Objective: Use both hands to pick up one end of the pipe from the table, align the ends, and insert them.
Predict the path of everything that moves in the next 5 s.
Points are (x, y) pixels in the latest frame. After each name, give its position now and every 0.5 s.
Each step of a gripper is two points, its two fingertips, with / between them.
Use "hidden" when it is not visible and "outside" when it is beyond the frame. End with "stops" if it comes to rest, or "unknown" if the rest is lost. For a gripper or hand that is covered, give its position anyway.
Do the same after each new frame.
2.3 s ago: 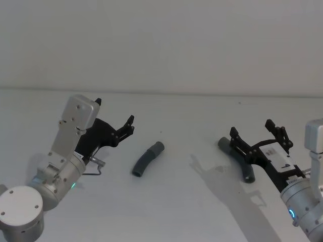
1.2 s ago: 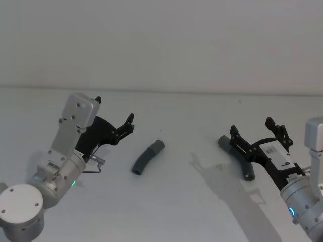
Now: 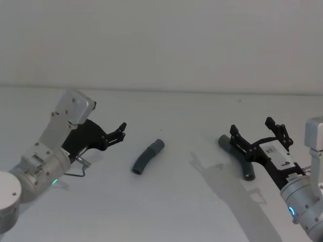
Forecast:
robot's left gripper: (94, 103)/(123, 125) (116, 105)/(141, 129) (128, 111)/(153, 133) (135, 118)/(160, 138) (136, 126)/(160, 145) (139, 130)/(162, 150) (141, 133)/(163, 152) (145, 138)/(159, 149) (148, 140)/(156, 147) stops
robot's right gripper: (234, 132)/(268, 124) (234, 132)/(268, 124) (234, 132)/(268, 124) (234, 132)/(268, 124) (234, 132)/(268, 124) (234, 132)/(268, 124) (234, 132)/(268, 124) (234, 132)/(268, 124) (234, 132)/(268, 124) (227, 126)/(258, 116) (227, 124)/(256, 113)

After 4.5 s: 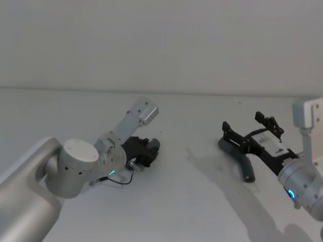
robot's right gripper: (227, 126)/(258, 116) (227, 124)/(256, 113) (226, 138)/(254, 126) (225, 148)/(251, 136) (223, 153)/(248, 141) (222, 157)/(246, 145) (222, 159)/(246, 147) (223, 161)/(247, 148) (227, 159)/(244, 150) (232, 157)/(239, 153) (233, 157)/(239, 153)

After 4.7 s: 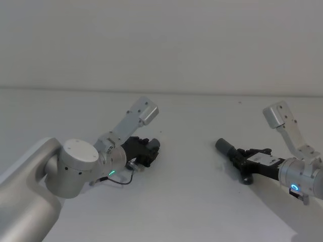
gray hose with white connector: (143, 153) (150, 145) (156, 138) (158, 136) (164, 137) (171, 140) (174, 139) (173, 139) (173, 139) (175, 141) (178, 144)
gray hose with socket: (237, 159) (240, 151) (244, 142) (250, 143) (247, 149) (241, 153) (240, 156) (243, 157) (244, 153) (243, 150) (242, 150)
robot's left gripper: (148, 141)/(156, 147) (151, 140)/(158, 147) (162, 127)/(169, 135) (165, 124)/(171, 133) (172, 125)/(176, 135) (182, 130)/(186, 142) (184, 130)/(187, 142) (182, 129)/(185, 141) (184, 130)/(186, 142) (186, 132)/(188, 144) (189, 133)/(191, 145)
robot's right gripper: (233, 157)/(239, 153) (234, 153)/(241, 150) (240, 139)/(247, 135) (245, 140)/(250, 134) (242, 149)/(246, 141) (235, 155)/(237, 146) (235, 160)/(237, 151) (238, 160)/(239, 152) (238, 156)/(240, 148) (238, 152)/(240, 143) (237, 151)/(239, 143)

